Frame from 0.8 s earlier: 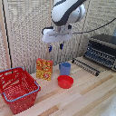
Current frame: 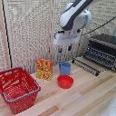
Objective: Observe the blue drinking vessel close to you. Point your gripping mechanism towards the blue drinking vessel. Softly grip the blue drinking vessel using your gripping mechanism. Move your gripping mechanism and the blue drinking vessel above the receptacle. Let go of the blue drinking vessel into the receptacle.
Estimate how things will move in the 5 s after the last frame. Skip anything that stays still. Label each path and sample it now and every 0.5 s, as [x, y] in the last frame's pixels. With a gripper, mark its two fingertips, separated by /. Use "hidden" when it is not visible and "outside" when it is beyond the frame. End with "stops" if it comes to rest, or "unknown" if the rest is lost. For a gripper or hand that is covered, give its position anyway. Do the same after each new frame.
blue mug: [65, 69] [65, 69] [65, 69] [65, 69] [66, 67] [66, 65] [65, 58] [63, 49] [61, 40] [51, 40] [38, 44]
gripper: [70, 50]/[61, 52] [75, 58]/[67, 60] [74, 65]/[66, 67] [73, 68]/[68, 69] [72, 69]/[70, 69] [72, 65]/[71, 65] [74, 53]/[73, 53] [74, 45]/[73, 45] [68, 39]/[68, 39] [57, 40]/[57, 40] [45, 43]/[45, 43]

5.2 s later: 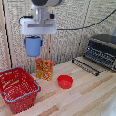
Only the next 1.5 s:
blue mug: [33, 47] [19, 62] [15, 81] [18, 88]
gripper: [40, 45]/[40, 45] [26, 59]/[25, 59] [20, 78]/[19, 78] [22, 85]/[20, 85]

